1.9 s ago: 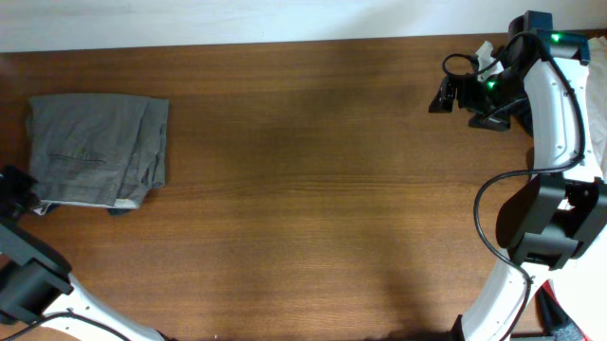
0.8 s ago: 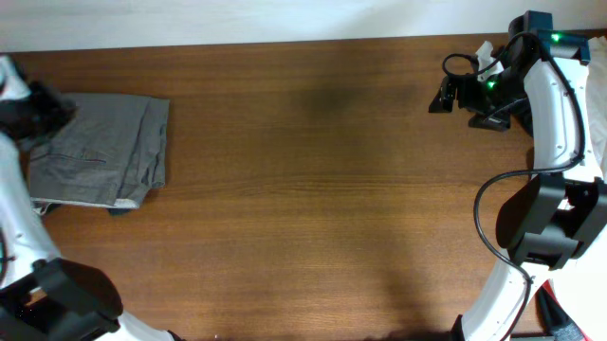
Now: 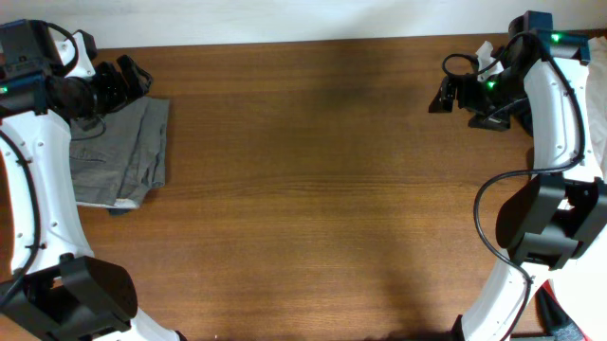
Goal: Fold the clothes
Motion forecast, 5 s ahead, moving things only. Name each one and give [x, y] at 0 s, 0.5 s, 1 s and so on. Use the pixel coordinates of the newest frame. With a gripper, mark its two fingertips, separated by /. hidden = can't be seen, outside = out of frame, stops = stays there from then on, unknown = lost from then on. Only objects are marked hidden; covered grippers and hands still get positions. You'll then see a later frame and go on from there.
robot's right gripper: [430, 110]/[468, 123] [419, 111]/[457, 122] [337, 126]/[378, 116] [399, 179]/[460, 137] [495, 319]/[565, 283] [451, 230]/[514, 213] [425, 202]/[482, 187] [413, 204]/[464, 191] [414, 211]/[462, 201] stops

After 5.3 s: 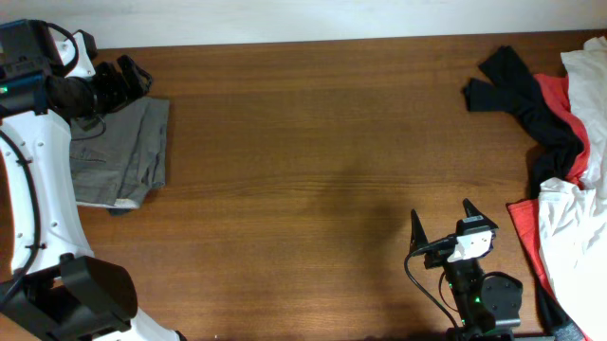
robot's left gripper: [114, 105]/[151, 80] [113, 98]/[154, 74] [125, 109]/[192, 118] [144, 210]/[202, 213] [174, 212]/[221, 214] [176, 205]/[225, 213] [178, 212]/[228, 224] [164, 213]/[216, 220] stops

